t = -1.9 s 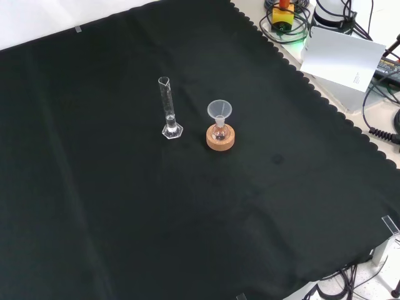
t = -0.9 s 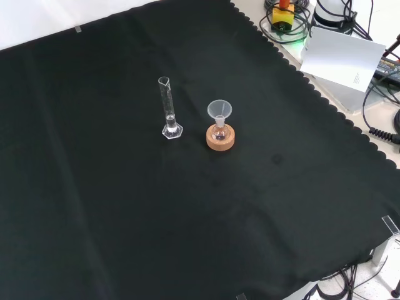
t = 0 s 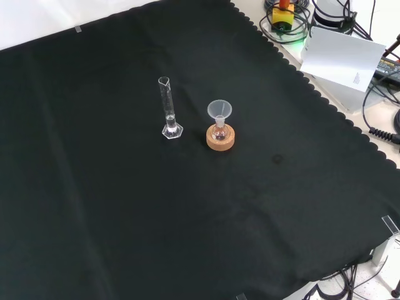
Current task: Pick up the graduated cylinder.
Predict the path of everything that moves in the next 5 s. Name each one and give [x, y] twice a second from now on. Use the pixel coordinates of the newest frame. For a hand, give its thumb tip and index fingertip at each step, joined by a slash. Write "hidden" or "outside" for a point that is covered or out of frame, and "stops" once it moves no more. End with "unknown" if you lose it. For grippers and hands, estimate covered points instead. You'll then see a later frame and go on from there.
robot hand: outside outside [174, 47]/[136, 44] [175, 55]/[137, 52] [175, 67]/[139, 65] [176, 79]/[141, 78] [178, 86]/[144, 85] [179, 91]/[146, 91] [181, 96]/[148, 97] [182, 101]/[150, 102] [183, 105]/[152, 106]

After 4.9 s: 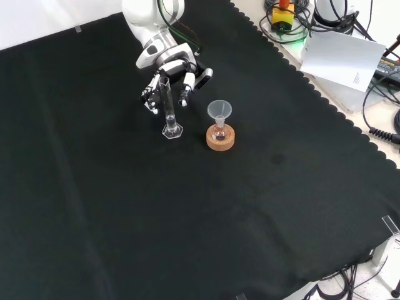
clear graduated cylinder: [169, 109] [169, 109] [169, 109] [169, 109] [169, 109] [168, 109] [168, 108] [168, 108] [169, 108] [169, 105] [170, 98]
robot hand: [183, 104]/[151, 105] [181, 106]/[153, 108] [180, 109]/[156, 110] [179, 110]/[155, 111] [179, 111]/[152, 112] [177, 111]/[154, 112] [176, 110]/[155, 112] [176, 110]/[156, 112] [177, 110]/[159, 111] [177, 107]/[162, 108] [178, 101]/[161, 102]

